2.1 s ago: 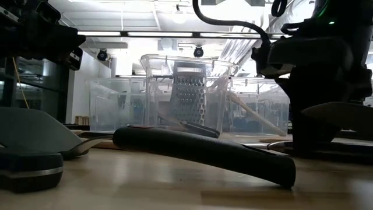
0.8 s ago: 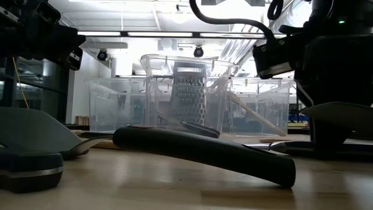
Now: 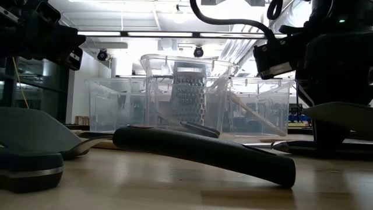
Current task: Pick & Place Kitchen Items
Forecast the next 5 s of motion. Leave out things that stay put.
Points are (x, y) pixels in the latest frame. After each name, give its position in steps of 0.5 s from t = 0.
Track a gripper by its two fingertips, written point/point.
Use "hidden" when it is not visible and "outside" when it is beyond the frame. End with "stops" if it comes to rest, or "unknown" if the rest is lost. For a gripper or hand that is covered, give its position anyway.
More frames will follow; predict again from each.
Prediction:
black-handled chef's knife: (274, 146) (271, 135) (262, 85) (262, 31) (269, 3) hidden (202, 38) (198, 60) (188, 69) (189, 74) (191, 77)
robot's right gripper: (327, 161)/(326, 158) (323, 143)/(321, 142) (306, 100)/(304, 102) (263, 15)/(260, 27) outside outside/(207, 6) (205, 49)/(209, 53) (198, 61)/(202, 65) (197, 71)/(201, 74) (196, 75)/(200, 78) (198, 79)/(203, 82)

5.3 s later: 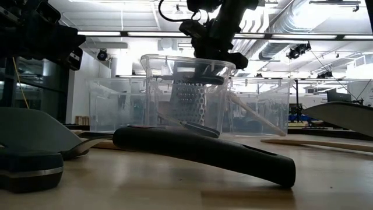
black-handled chef's knife: (191, 79) (192, 90) (191, 118) (191, 124) stops
robot's right gripper: (198, 79)/(204, 83) (199, 80)/(205, 83) (194, 78)/(204, 83) (185, 70)/(194, 77) (192, 57)/(200, 63) (238, 39)/(239, 46) (328, 37)/(312, 48) outside outside outside outside

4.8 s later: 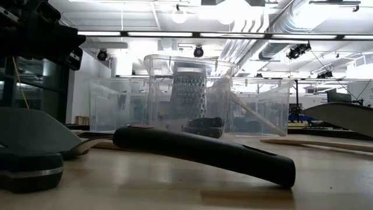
grey spatula with black handle: (356, 118) (355, 117) (348, 102) (331, 66) (314, 30) (279, 10) (226, 13) (208, 10) (202, 8) stops
robot's left gripper: (84, 34)/(76, 28) (84, 34)/(76, 28) (84, 34)/(76, 28) (84, 34)/(76, 28) (84, 34)/(76, 28) (84, 35)/(77, 29) (95, 42)/(90, 37) (100, 19)/(98, 14) (99, 5)/outside (133, 9)/(134, 3) (175, 7)/outside
robot's right gripper: outside outside outside outside outside outside outside/(203, 6) outside outside stops

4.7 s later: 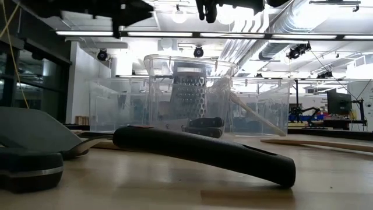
grey spatula with black handle: (202, 6) (202, 7) (192, 12) (190, 12) (190, 13) (189, 15) (181, 18) (147, 20) (137, 36) (131, 57) (124, 66)
robot's left gripper: (154, 7)/(156, 1) (185, 5)/outside (192, 12)/outside (193, 11)/(196, 1) (193, 10)/(195, 5) (193, 11)/(195, 6) (188, 20)/(191, 16) (154, 38)/(158, 36) (137, 49)/(140, 46) (124, 45)/(127, 41) (111, 47)/(114, 43)
robot's right gripper: outside outside outside outside outside outside outside/(180, 5) outside/(185, 15) stops

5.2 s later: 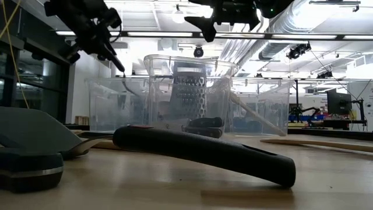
grey spatula with black handle: (121, 70) (125, 77) (124, 87) (122, 88) (120, 91) (118, 94) (118, 94) (118, 95) (117, 95) (117, 96) (115, 97)
robot's left gripper: (112, 52)/(116, 49) (116, 60)/(120, 57) (115, 62)/(121, 57) (118, 61)/(124, 56) (117, 64)/(123, 59) (104, 59)/(110, 55) (92, 56)/(99, 52) (80, 54)/(88, 50) (57, 73)/(66, 73) (41, 95)/(57, 98) (31, 117)/(51, 120)
robot's right gripper: (189, 0)/(186, 18) (190, 3)/(186, 20) (189, 3)/(186, 20) (190, 3)/(186, 20) (190, 3)/(186, 21) (190, 6)/(187, 23) (192, 12)/(190, 29) (195, 18)/(194, 34) stops

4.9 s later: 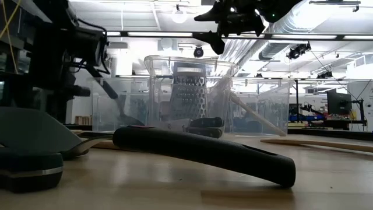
flat-handled wooden spatula: (44, 133) (44, 133) (44, 133) (44, 133) (44, 133) (43, 131) (40, 127) (38, 122) (36, 113) (36, 96) (40, 82)
robot's left gripper: (32, 114)/(51, 117) (27, 127)/(48, 130) (27, 132)/(37, 134) (27, 132)/(36, 134) (23, 132)/(30, 134) (24, 126)/(32, 127) (24, 121)/(32, 121) (21, 115)/(28, 114) (14, 104)/(20, 101) (3, 77)/(9, 73) outside

